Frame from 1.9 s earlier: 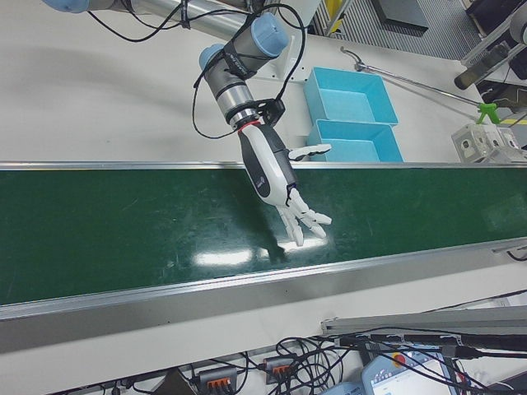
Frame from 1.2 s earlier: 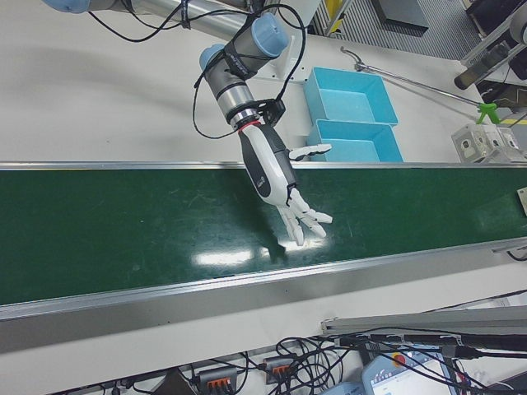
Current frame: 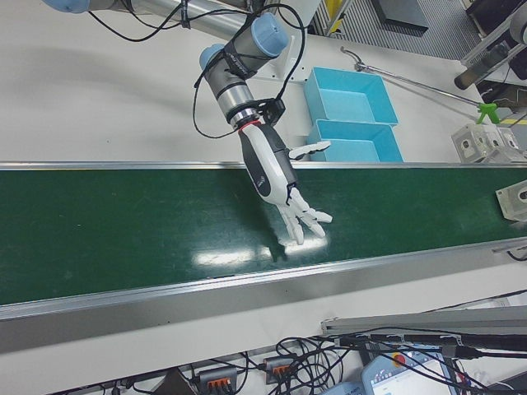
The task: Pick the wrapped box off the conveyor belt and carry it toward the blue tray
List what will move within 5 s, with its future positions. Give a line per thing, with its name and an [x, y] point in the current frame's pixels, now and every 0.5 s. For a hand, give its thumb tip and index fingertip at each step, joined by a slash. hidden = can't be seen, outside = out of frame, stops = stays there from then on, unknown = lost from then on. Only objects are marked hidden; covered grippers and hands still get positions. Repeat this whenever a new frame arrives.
plastic-wrapped white box: [525, 197] [524, 197] [516, 197] [507, 197] [494, 198] [479, 199] [464, 199] [450, 200] [436, 201] [421, 201] [406, 202]
white five-fingered robot hand: [329, 143]/[332, 220] [331, 140]/[333, 218] [329, 140]/[330, 219] [326, 141]/[326, 220] [326, 141]/[326, 219] [328, 139]/[329, 216] [329, 141]/[331, 218] [329, 150]/[334, 230] [329, 160]/[336, 243] [333, 159]/[342, 246] [338, 155]/[349, 245]

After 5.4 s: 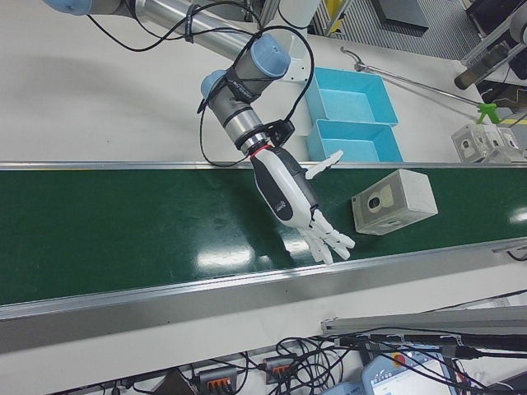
plastic-wrapped white box: [394, 202] [379, 203] [363, 203] [362, 196] [379, 181] [395, 165] [419, 142] [445, 114] [438, 109] [427, 113] [410, 135]
white five-fingered robot hand: [342, 152]/[354, 244] [342, 158]/[353, 245] [342, 163]/[351, 246] [351, 160]/[358, 238] [371, 146]/[374, 219] [391, 133]/[390, 200] [416, 112]/[414, 175] [441, 89]/[441, 146] [428, 89]/[438, 139] [423, 90]/[439, 135] [433, 90]/[446, 137]

